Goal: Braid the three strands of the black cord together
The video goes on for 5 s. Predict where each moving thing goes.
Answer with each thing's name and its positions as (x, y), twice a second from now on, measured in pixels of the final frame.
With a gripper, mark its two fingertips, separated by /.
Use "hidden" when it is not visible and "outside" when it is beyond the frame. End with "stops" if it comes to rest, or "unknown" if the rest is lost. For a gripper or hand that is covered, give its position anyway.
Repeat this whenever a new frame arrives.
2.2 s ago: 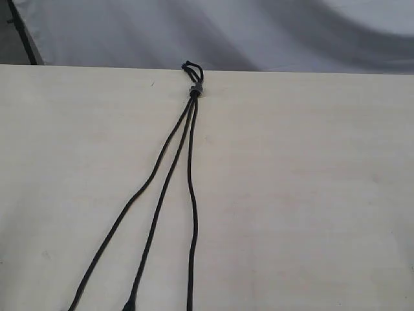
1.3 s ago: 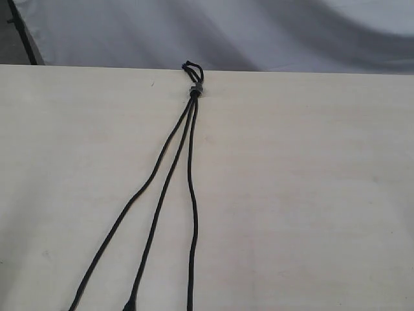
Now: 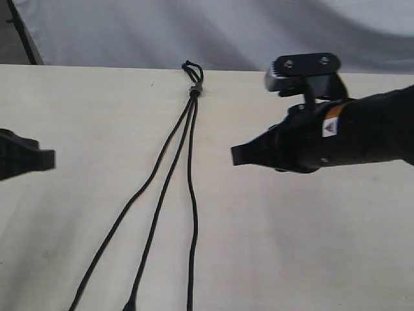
black three-strand cord: (162, 193) (162, 193) (162, 193) (162, 193) (160, 191) (148, 183) (151, 183) (155, 185) (154, 185) (151, 184) (151, 184)
robot's left gripper: (32, 146)/(33, 146) (133, 207)/(145, 214) (156, 222)/(178, 237) (148, 209)/(171, 221) (165, 220)/(166, 220) (89, 178)/(90, 178) (113, 203)/(114, 203) (124, 218)/(125, 218) (94, 193)/(94, 194) (64, 196)/(92, 206) outside/(29, 108)
robot's right gripper: (261, 152)/(261, 152) (249, 129)/(249, 129) (258, 137)/(258, 137) (258, 138)/(258, 138) (258, 138)/(258, 138) (255, 134)/(255, 134) (253, 131)/(253, 131) (253, 131)/(253, 131) (253, 131)/(253, 131) (251, 129)/(251, 129) (154, 190)/(188, 171)

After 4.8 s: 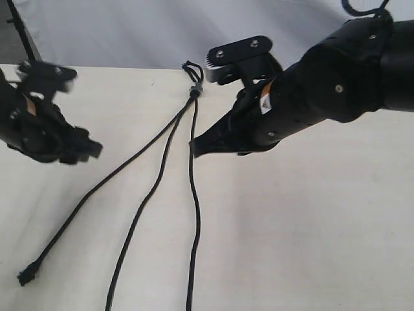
black three-strand cord: (151, 184) (151, 184) (154, 183) (167, 178) (175, 178) (184, 178) (186, 179) (185, 179) (185, 179) (185, 179) (178, 177)
robot's left gripper: (50, 143)/(85, 154) outside outside outside/(2, 110) outside/(31, 109) outside/(31, 108) outside/(31, 108) (44, 118)/(82, 123) (151, 177)/(183, 197) (187, 221)/(215, 246) (195, 234)/(196, 235)
robot's right gripper: (221, 146)/(225, 144) (99, 239)/(137, 214) (124, 254)/(133, 247) (210, 158)/(211, 157) (283, 172)/(284, 171) (286, 192)/(288, 191) (291, 204)/(292, 203) (270, 197)/(278, 194) (261, 143)/(301, 126) (307, 95)/(355, 85) (306, 89)/(353, 79)

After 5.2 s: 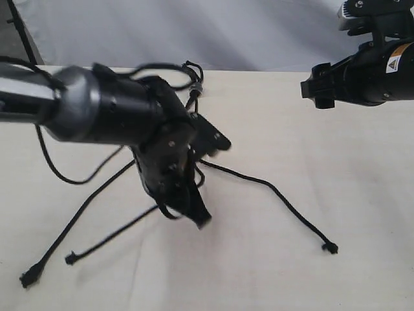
black three-strand cord: (173, 175) (167, 174) (173, 175) (186, 179) (184, 179) (185, 176) (187, 173) (194, 169) (188, 178) (181, 187) (184, 186)
robot's left gripper: (172, 202)/(173, 203) (99, 176)/(100, 176) (175, 242)/(176, 243) (99, 188)/(100, 189) (93, 190)/(114, 203) stops
robot's right gripper: (306, 89)/(353, 79) (305, 87)/(353, 77) (304, 84)/(352, 75) (305, 84)/(353, 75) (283, 113)/(330, 102) (175, 274)/(208, 237) (201, 217)/(202, 216) (284, 175)/(285, 174) (244, 251)/(244, 250) (234, 204)/(234, 202) (286, 204)/(287, 203)

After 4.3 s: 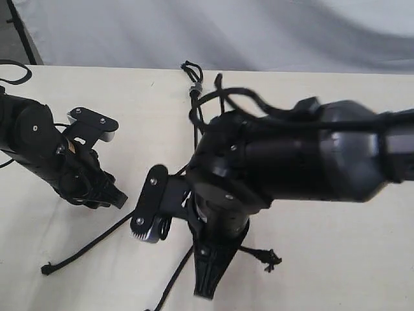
black three-strand cord: (180, 188) (183, 186) (186, 185) (187, 184) (185, 185) (174, 186) (160, 181) (184, 195) (180, 192) (176, 193) (175, 193)
robot's left gripper: (93, 188)/(114, 201) (92, 190)/(114, 203) (92, 190)/(114, 203) (129, 205)/(152, 221) (191, 241)/(213, 262) (175, 225)/(176, 226) (126, 196)/(126, 197) (179, 255)/(179, 257) (141, 206)/(142, 207) (134, 216)/(135, 218) (114, 202)/(139, 226)
robot's right gripper: (214, 242)/(214, 241) (278, 192)/(279, 191) (278, 215)/(288, 201) (268, 122)/(323, 73) (278, 95)/(345, 47) (277, 94)/(344, 45) (275, 93)/(342, 45) (274, 93)/(341, 44) (274, 93)/(341, 44) (272, 94)/(339, 49) (220, 159)/(283, 120)

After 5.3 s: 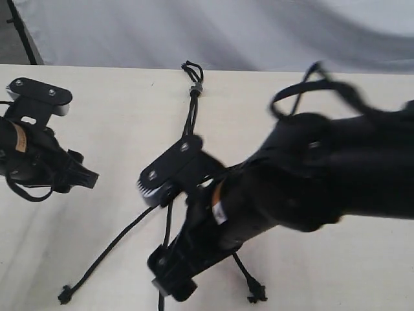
black three-strand cord: (175, 193) (175, 193) (180, 189) (186, 188) (196, 195) (200, 192) (199, 194) (198, 195) (197, 196) (193, 192) (182, 187)
robot's left gripper: (54, 166)/(87, 179) (45, 171)/(79, 184) (46, 171)/(79, 183) (46, 170)/(80, 183) (46, 169)/(80, 181) (46, 169)/(80, 181) (106, 192)/(137, 211) (187, 229)/(215, 255) (189, 246)/(214, 271) (195, 246)/(196, 247) (164, 213)/(165, 214)
robot's right gripper: (167, 269)/(217, 213) (139, 305)/(181, 250) (161, 254)/(162, 252) (233, 214)/(234, 213) (198, 257)/(198, 255) (255, 232)/(256, 231) (232, 141)/(281, 91) (266, 108)/(330, 55) (275, 96)/(342, 45) (272, 95)/(340, 44) (268, 96)/(335, 46)

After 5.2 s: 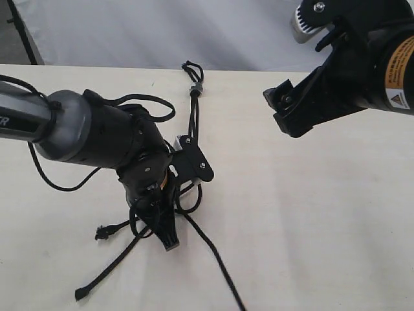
black three-strand cord: (175, 185) (179, 187) (188, 193) (187, 194) (190, 194) (191, 194) (191, 194) (188, 192) (185, 189) (182, 191) (182, 194)
robot's left gripper: (158, 214)/(158, 215) (175, 244)/(176, 246) (183, 233)/(183, 234) (175, 253)/(176, 254) (153, 194)/(170, 215) (43, 162)/(67, 172) (43, 157)/(68, 167) stops
robot's right gripper: (267, 96)/(335, 46) (265, 95)/(332, 44) (265, 95)/(332, 44) (264, 94)/(331, 44) (257, 92)/(328, 53) (173, 237)/(220, 180) (181, 297)/(202, 265) (187, 295)/(190, 291) (200, 250)/(201, 249) (206, 266)/(207, 265) (191, 294)/(192, 292)

